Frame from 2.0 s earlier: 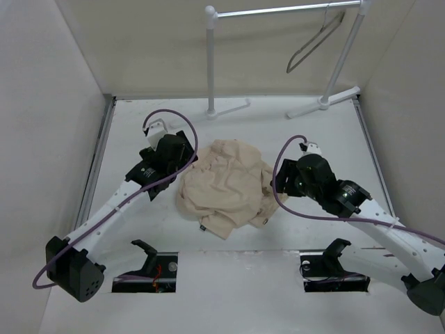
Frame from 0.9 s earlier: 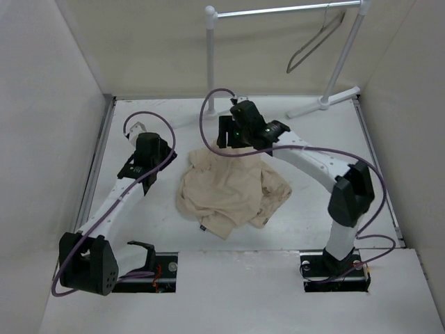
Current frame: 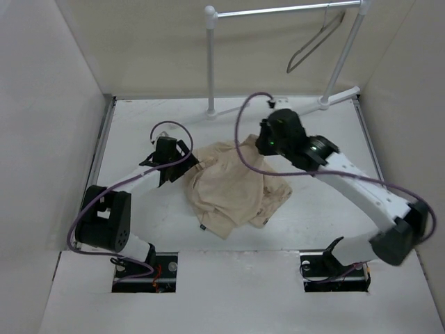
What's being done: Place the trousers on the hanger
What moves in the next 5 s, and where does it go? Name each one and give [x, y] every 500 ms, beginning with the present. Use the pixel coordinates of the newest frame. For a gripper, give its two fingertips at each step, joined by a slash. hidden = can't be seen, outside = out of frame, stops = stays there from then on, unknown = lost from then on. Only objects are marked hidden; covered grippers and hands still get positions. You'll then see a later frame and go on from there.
beige trousers: [234, 185] [249, 191] [228, 177] [207, 149] [226, 176] [227, 177] [227, 177] [224, 177] [220, 181] [217, 185] [216, 182]
robot's left gripper: [183, 172]/[198, 161] [209, 172]/[212, 170] [178, 146]/[179, 145] [112, 108]/[113, 106] [153, 172]/[158, 165] [157, 154]/[172, 145] [175, 148]/[177, 147] [152, 139]/[154, 138] [129, 207]/[141, 195] [151, 155]/[163, 145] [158, 157]/[171, 151]
robot's right gripper: [258, 142]/[259, 142] [312, 176]/[313, 176] [288, 157]/[288, 157] [307, 143]/[308, 143] [308, 178]/[317, 185] [285, 187]/[302, 193] [270, 175]/[283, 178] [286, 168]/[286, 168] [306, 198]/[318, 208] [296, 188]/[299, 189] [280, 184]/[293, 189]

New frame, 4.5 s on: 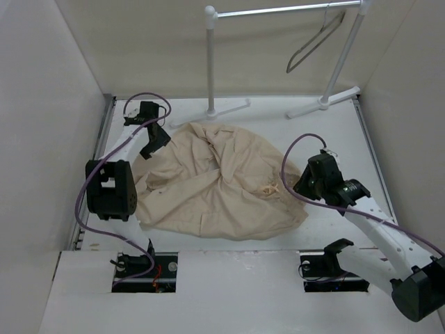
beige trousers: [217, 185] [215, 182] [214, 179] [213, 176] [210, 177] [214, 180] [215, 180] [222, 176] [236, 173] stops
robot's left gripper: [151, 156]/[164, 146] [159, 158]/[172, 153] [153, 138]/[155, 137] [143, 113]/[145, 112] [128, 117]/[130, 116] [130, 115]/[144, 107] [194, 175]/[206, 173] [178, 207]/[186, 204] [170, 178]/[181, 170] [130, 177]/[138, 167] [132, 164]/[133, 162]
robot's right gripper: [294, 187]/[299, 189] [280, 183]/[293, 188] [294, 176]/[296, 177] [270, 178]/[284, 183] [292, 174]/[292, 174] [303, 195]/[316, 206] [306, 178]/[319, 191] [326, 172]/[326, 172] [308, 163]/[310, 164] [263, 207]/[275, 209] [268, 207]/[282, 211]

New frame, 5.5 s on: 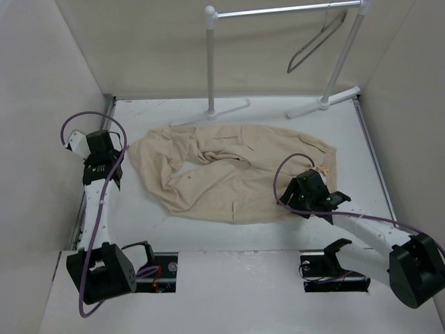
beige trousers: [236, 173] [236, 173] [236, 173] [236, 173] [236, 173] [235, 175] [230, 175] [229, 175] [229, 175] stops
robot's left gripper: [113, 159]/[115, 156] [129, 164]/[135, 156] [129, 166]/[130, 165] [118, 176]/[123, 168] [131, 159]/[134, 155] [122, 162]/[123, 161] [113, 213]/[114, 209] [128, 167]/[135, 158] [140, 163]/[146, 156] [125, 137]/[126, 136] [116, 132]/[124, 123]
robot's right gripper: [279, 202]/[292, 210] [277, 203]/[283, 206] [280, 200]/[292, 207] [277, 198]/[291, 206] [276, 197]/[290, 205] [279, 195]/[292, 203] [280, 193]/[293, 202] [285, 198]/[288, 200] [280, 191]/[292, 199] [287, 190]/[299, 199] [298, 183]/[312, 195]

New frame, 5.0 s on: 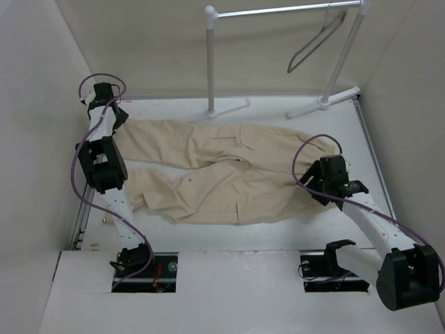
beige trousers: [226, 173] [226, 173] [226, 173] [225, 173] [226, 174] [231, 173] [236, 172] [235, 172] [234, 172] [233, 172] [233, 168]
robot's left gripper: [116, 132]/[124, 123] [146, 142]/[156, 134] [140, 150]/[146, 143] [126, 158]/[130, 151] [131, 149]/[137, 139] [142, 157]/[149, 147] [120, 196]/[128, 183] [124, 231]/[128, 217] [117, 216]/[117, 214] [110, 202]/[111, 200] [104, 195]/[104, 194]
robot's right gripper: [299, 182]/[312, 194] [326, 138]/[335, 148] [331, 148]/[338, 155] [332, 142]/[341, 152] [321, 149]/[325, 152] [338, 146]/[339, 147] [327, 124]/[337, 139] [288, 165]/[297, 172] [327, 195]/[334, 207] [335, 204]/[341, 215] [345, 195]/[345, 195]

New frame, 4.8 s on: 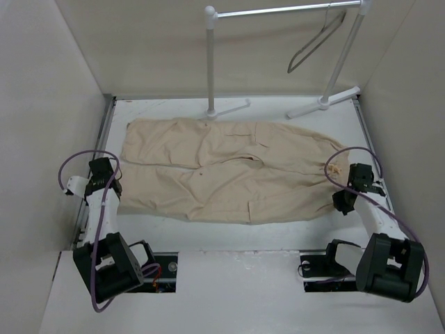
beige trousers: [233, 172] [234, 161] [234, 151] [235, 142] [235, 142] [235, 142] [233, 147] [228, 156] [225, 172] stops
robot's left gripper: [110, 202]/[110, 201] [94, 166]/[95, 165] [112, 122]/[113, 121] [116, 119]/[124, 111] [120, 158]/[129, 142] [125, 167]/[129, 150] [127, 153]/[128, 147] [116, 169]/[117, 167] [105, 194]/[111, 177] [157, 157]/[170, 145] [168, 162]/[180, 152]
robot's right gripper: [337, 206]/[337, 206] [346, 175]/[346, 175] [340, 130]/[340, 130] [330, 116]/[338, 127] [334, 131]/[334, 131] [336, 146]/[342, 160] [331, 156]/[333, 161] [335, 165]/[336, 166] [335, 180]/[340, 196] [347, 179]/[353, 199] [341, 184]/[344, 197]

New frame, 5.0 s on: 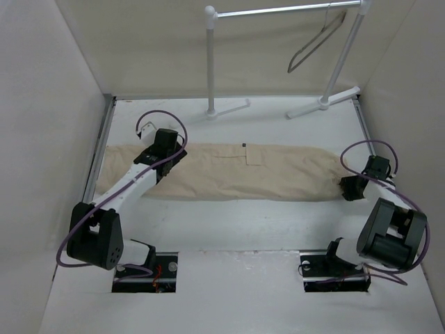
beige trousers: [225, 173] [242, 172] [259, 171] [219, 174] [213, 177] [211, 178] [206, 178] stops
robot's left gripper: [167, 162]/[179, 152] [181, 156]/[194, 148] [174, 145]/[188, 135] [125, 163]/[136, 148] [127, 169]/[138, 155] [173, 172]/[184, 166] [163, 168]/[175, 160] [245, 141]/[261, 142] [252, 160]/[257, 161] [249, 156]/[263, 156] [222, 133]/[237, 129]
robot's right gripper: [342, 186]/[343, 194] [378, 151]/[379, 154] [328, 117]/[330, 119] [199, 132]/[203, 134] [190, 162]/[205, 164] [261, 188]/[264, 189] [272, 196]/[281, 200] [267, 191]/[273, 194] [266, 197]/[267, 197] [267, 200]/[275, 204] [249, 181]/[249, 181]

